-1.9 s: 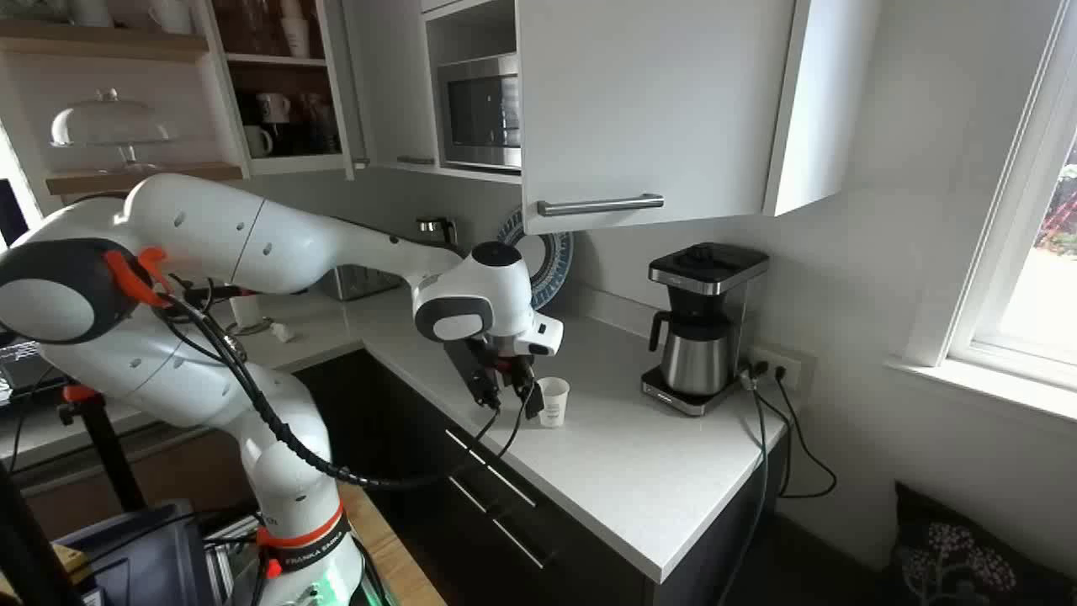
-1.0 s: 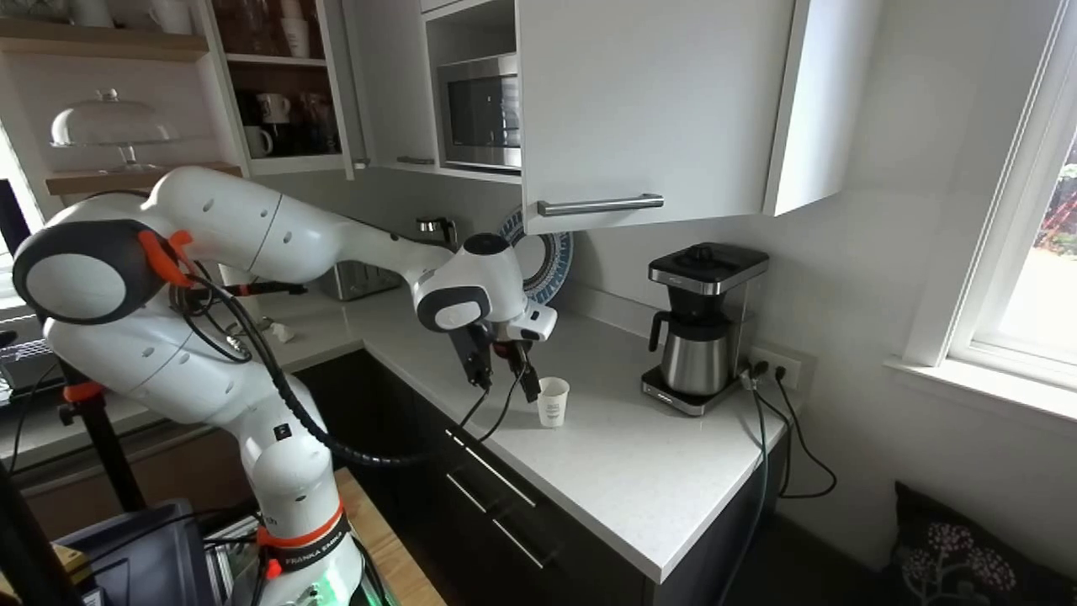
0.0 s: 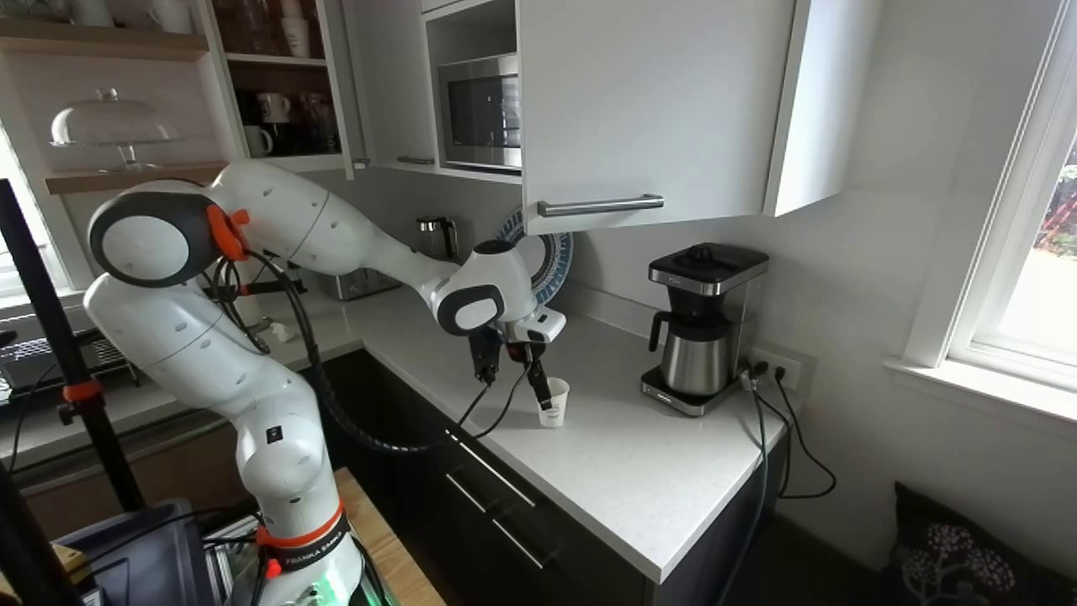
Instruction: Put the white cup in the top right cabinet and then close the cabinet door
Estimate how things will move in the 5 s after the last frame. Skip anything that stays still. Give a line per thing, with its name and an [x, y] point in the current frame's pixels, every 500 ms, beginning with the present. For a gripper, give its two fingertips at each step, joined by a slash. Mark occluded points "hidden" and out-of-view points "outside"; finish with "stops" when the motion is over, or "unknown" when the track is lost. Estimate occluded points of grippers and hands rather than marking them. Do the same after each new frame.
white paper cup: [552, 402] [552, 402] [551, 401] [553, 387] [551, 343] [546, 296] [552, 269] [565, 246] hidden hidden hidden
gripper: [547, 408]/[537, 382] [550, 415]/[543, 390] [550, 413]/[548, 402] [555, 396]/[555, 395] [554, 346]/[554, 345] [546, 284]/[546, 284] [546, 282]/[546, 282] [570, 234]/[570, 233] [602, 185]/[602, 184] [616, 142]/[616, 141] [624, 129]/[624, 128]

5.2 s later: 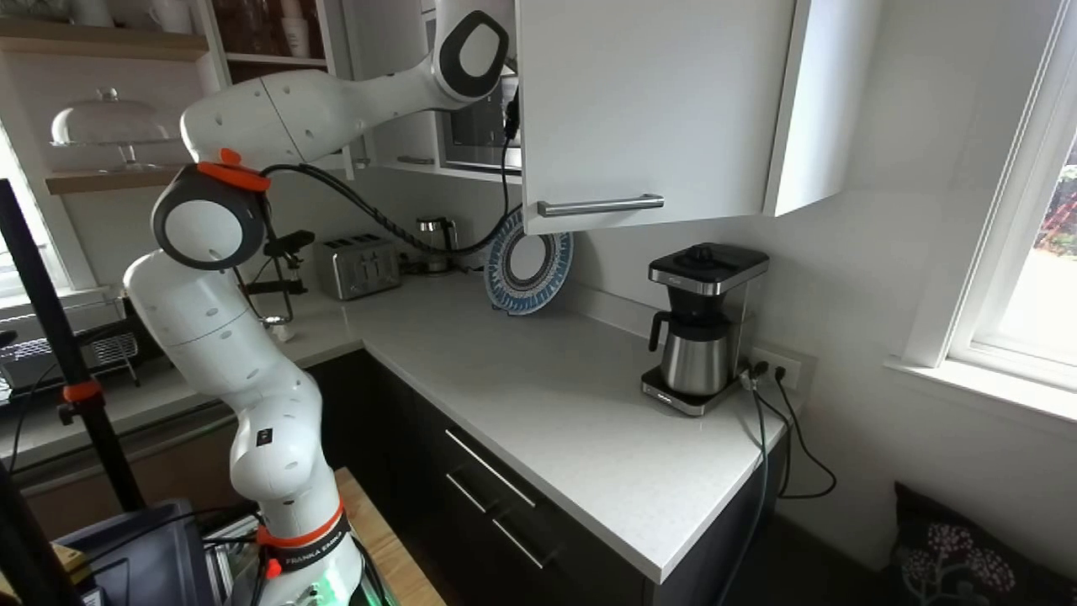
gripper: [625, 128]/[625, 127] [634, 131]/[635, 130] [642, 131]/[642, 130] [642, 133]/[642, 132] [641, 138]/[642, 137] [650, 146]/[655, 136] [652, 142]/[662, 115] [649, 124]/[658, 91] [646, 105]/[650, 72] [630, 96]/[630, 66] [610, 82]/[603, 59]

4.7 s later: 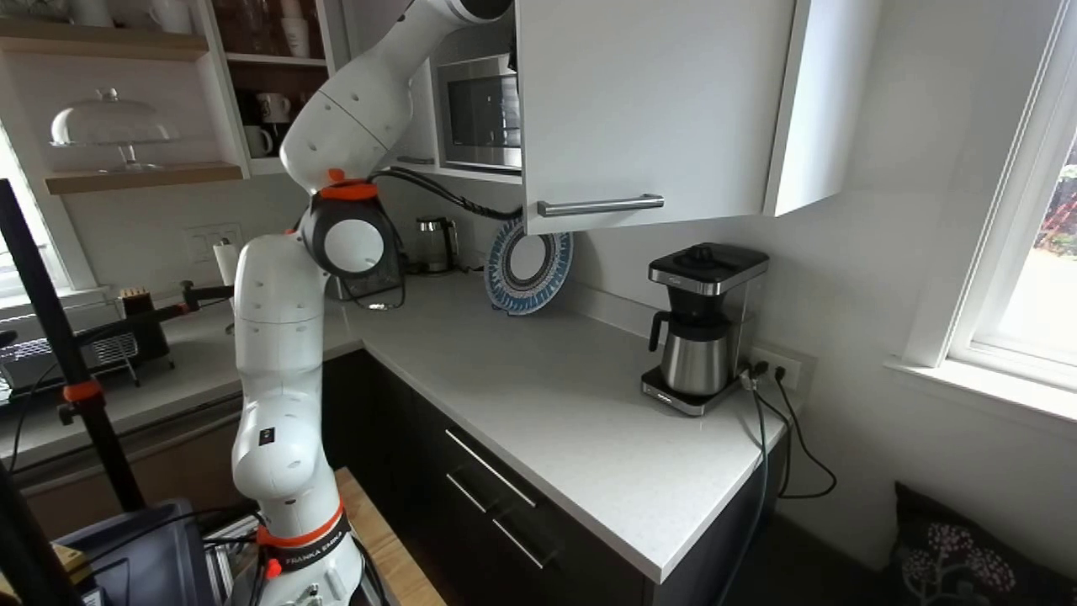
gripper: [616, 90]/[614, 63] [606, 84]/[597, 64] [590, 93]/[584, 79] [568, 114]/[564, 101] [560, 142]/[558, 129] [546, 145]/[544, 132] [540, 140]/[536, 129] [512, 122]/[501, 118] [489, 110]/[476, 114] [513, 96]/[488, 107] [538, 87]/[510, 96]

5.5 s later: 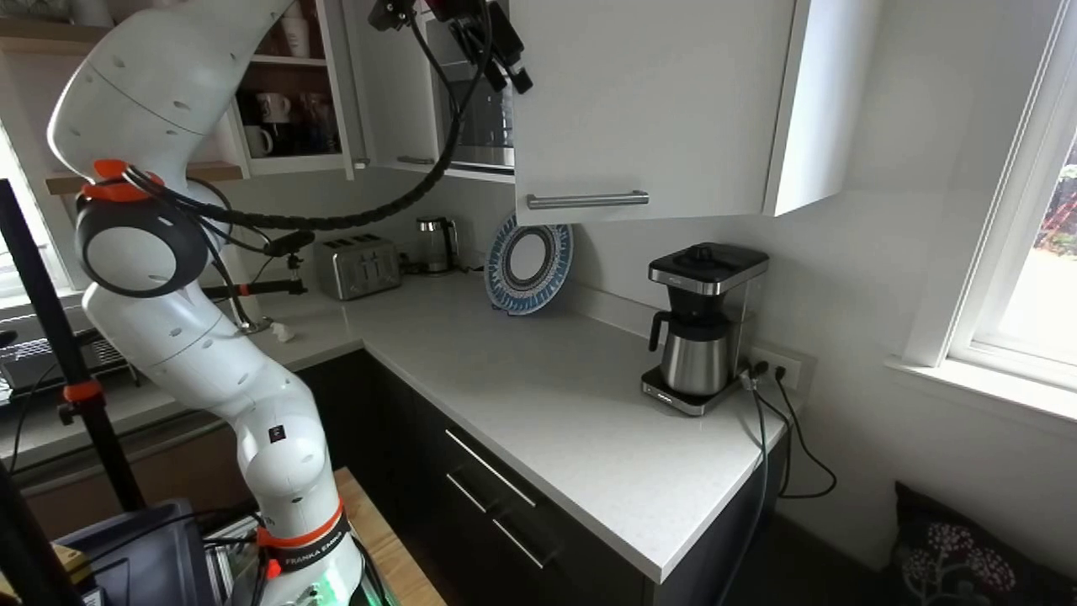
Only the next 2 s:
white cabinet door with metal handle: [646, 106] [654, 104] [662, 101] [675, 99] [681, 99]

